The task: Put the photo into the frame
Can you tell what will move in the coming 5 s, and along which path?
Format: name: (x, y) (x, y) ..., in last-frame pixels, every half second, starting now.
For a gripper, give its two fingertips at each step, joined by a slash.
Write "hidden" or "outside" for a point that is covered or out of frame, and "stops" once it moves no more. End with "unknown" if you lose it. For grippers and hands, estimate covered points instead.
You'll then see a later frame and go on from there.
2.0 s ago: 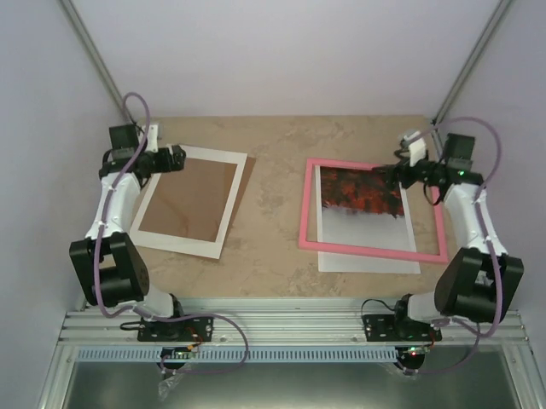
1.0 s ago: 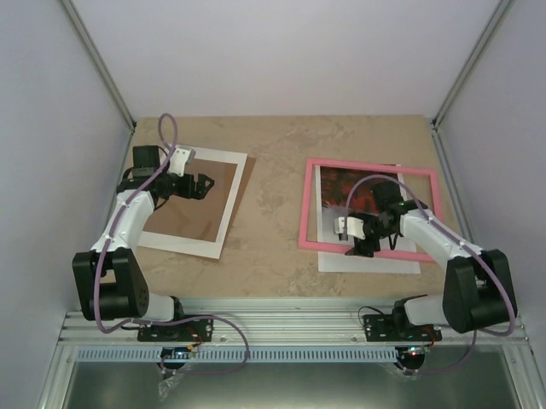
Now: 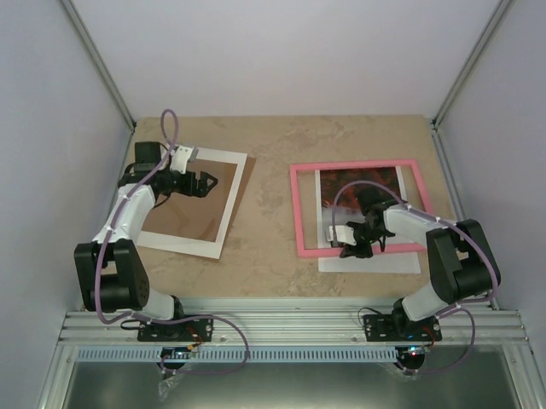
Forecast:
pink wooden picture frame: (361, 206) (344, 170) (328, 134) (311, 105) (297, 109) (284, 113) (276, 117) (276, 118) (276, 118) (272, 131) (268, 157)
robot's left gripper: (194, 175)/(217, 181) (195, 168)/(218, 175) (195, 135)/(217, 142) (193, 114)/(212, 120) (208, 97)/(221, 103) (238, 89)/(250, 98) (251, 85)/(260, 92) (253, 88)/(255, 90) (243, 100)/(245, 101) (223, 129)/(227, 129) (211, 166)/(217, 165)
robot's right gripper: (341, 255)/(341, 249) (335, 229)/(334, 223) (320, 169)/(320, 161) (315, 140)/(312, 133) (322, 145)/(317, 137) (308, 146)/(303, 138) (302, 145)/(296, 138) (305, 142)/(299, 135) (323, 127)/(309, 103) (333, 123)/(341, 105) (330, 172)/(345, 160)

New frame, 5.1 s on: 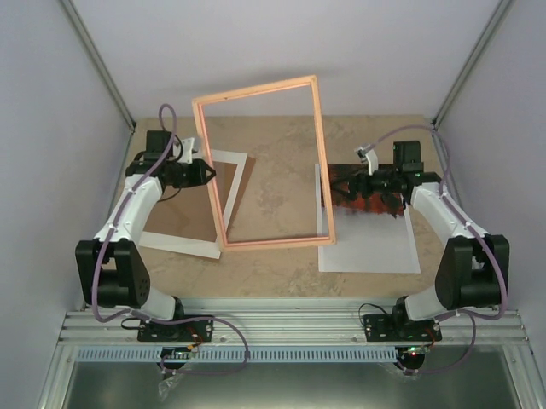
pink wooden picture frame: (266, 166) (262, 188) (263, 198) (272, 202) (291, 199) (298, 198) (296, 197) (289, 195) stops
red and grey photo: (363, 216) (363, 216) (364, 218) (372, 217) (388, 212) (396, 213) stops
white mat border: (189, 199) (189, 199) (189, 199) (189, 199) (189, 199) (189, 199) (177, 196) (171, 196) stops
brown backing board: (196, 201) (196, 201) (196, 201) (196, 201) (196, 201) (196, 201) (183, 198) (177, 197) stops
clear glass pane: (192, 199) (192, 199) (192, 199) (192, 199) (192, 199) (192, 199) (179, 197) (172, 196) stops
robot's left gripper: (209, 174)/(215, 173) (205, 191)/(210, 190) (204, 200)/(210, 199) (214, 197)/(220, 197) (240, 195)/(245, 194) (245, 189)/(258, 188) (227, 179)/(248, 175) (206, 170)/(234, 169) (148, 198)/(177, 197) (159, 214)/(184, 215) (170, 214)/(189, 215)
robot's right gripper: (331, 185)/(345, 177) (330, 185)/(344, 182) (328, 195)/(340, 193) (347, 202)/(360, 202) (367, 202)/(380, 203) (365, 205)/(378, 206) (357, 203)/(369, 203) (330, 190)/(341, 184) (282, 199)/(290, 189) (235, 210)/(244, 203) (209, 218)/(220, 214)

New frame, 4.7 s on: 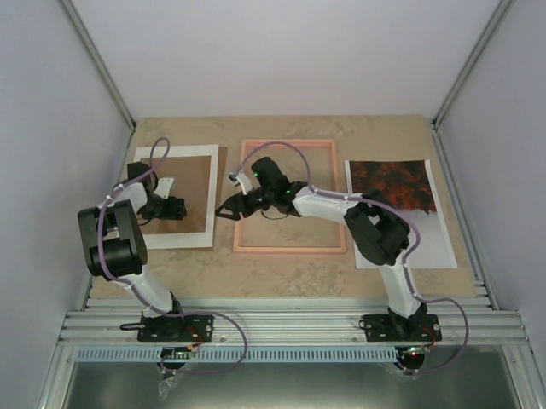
clear glass pane: (172, 196) (172, 196) (172, 196) (172, 196) (172, 196) (172, 196) (182, 193) (217, 194) (218, 199) (217, 188) (224, 187)
robot's left gripper: (163, 214)/(186, 214) (173, 214)/(191, 214) (173, 214)/(192, 214) (173, 215)/(192, 214) (173, 214)/(192, 214) (173, 214)/(192, 214) (168, 194)/(193, 192) (171, 194)/(195, 191) (181, 208)/(203, 205) (181, 203)/(201, 202) (177, 200)/(201, 199)
robot's right gripper: (216, 213)/(226, 208) (210, 219)/(223, 216) (208, 216)/(225, 215) (208, 215)/(221, 216) (208, 211)/(215, 212) (205, 211)/(211, 212) (215, 203)/(216, 203) (259, 212)/(260, 212) (257, 210)/(269, 212) (252, 195)/(259, 196) (260, 196)/(260, 196)

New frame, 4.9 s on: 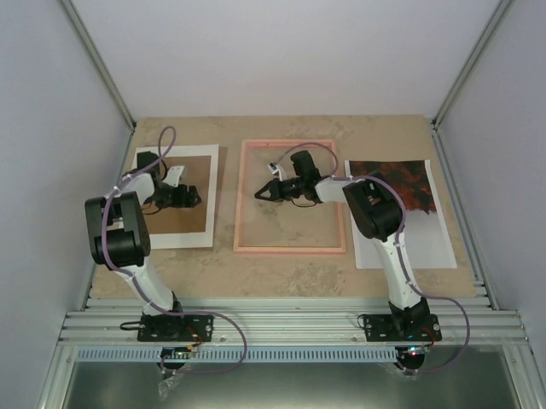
clear glass pane: (219, 187) (255, 185) (271, 192) (280, 194) (285, 195) (286, 195) (287, 195) (288, 195) (285, 198) stops
robot's left gripper: (178, 201)/(200, 201) (172, 172)/(199, 173) (170, 167)/(198, 166) stops
robot's right gripper: (257, 196)/(257, 196) (292, 188)/(292, 188) (305, 195)/(305, 195) (312, 197)/(312, 197) (317, 199)/(318, 199) (320, 198)/(320, 198) (321, 198)/(322, 199) (321, 200)/(322, 200) (317, 203)/(317, 203) (311, 202)/(316, 203) (312, 198)/(324, 201)

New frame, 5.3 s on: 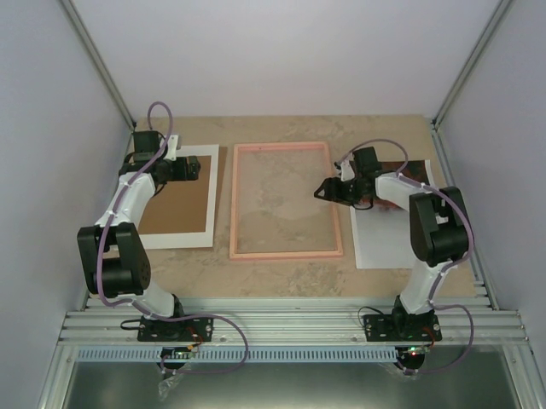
robot's left gripper: (171, 167)/(200, 166) (170, 165)/(199, 165) (193, 170)/(220, 176) (214, 180)/(231, 184) (221, 182)/(237, 187) (214, 132)/(240, 139) (223, 134)/(248, 141) (225, 137)/(250, 144) (227, 145)/(251, 153) (223, 136)/(248, 144) (209, 132)/(238, 141)
robot's right gripper: (315, 195)/(330, 198) (323, 185)/(339, 185) (322, 178)/(335, 173) (323, 186)/(334, 183) (323, 196)/(331, 193) (319, 152)/(333, 145) (297, 145)/(312, 142) (293, 146)/(309, 145) (294, 148)/(311, 147) (297, 151)/(315, 148) (305, 143)/(325, 134)

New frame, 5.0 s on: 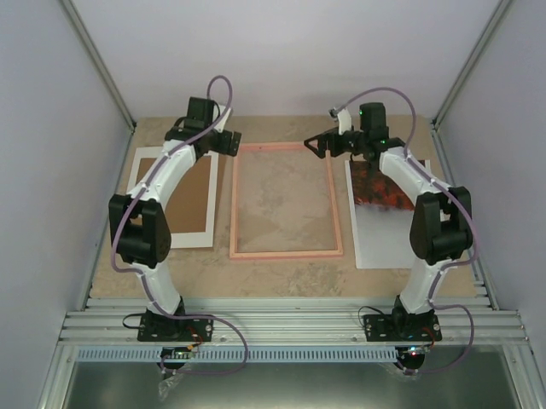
white mat border: (171, 196) (171, 196) (171, 196) (171, 196) (170, 194) (170, 188) (169, 182) stops
brown backing board: (177, 197) (177, 197) (177, 197) (177, 197) (176, 195) (175, 187) (174, 181) stops
robot's left gripper: (209, 133)/(238, 142) (216, 162)/(243, 169) (213, 165)/(239, 173) (189, 192)/(215, 209) (174, 232)/(189, 256) (182, 218)/(191, 236) (191, 229)/(192, 231) (190, 218)/(203, 240) (191, 217)/(202, 238) (197, 219)/(201, 227) (202, 218)/(202, 218)
robot's right gripper: (305, 143)/(325, 135) (303, 171)/(323, 169) (306, 161)/(327, 156) (326, 157)/(349, 140) (321, 171)/(340, 152) (323, 171)/(341, 155) (325, 170)/(343, 156) stops

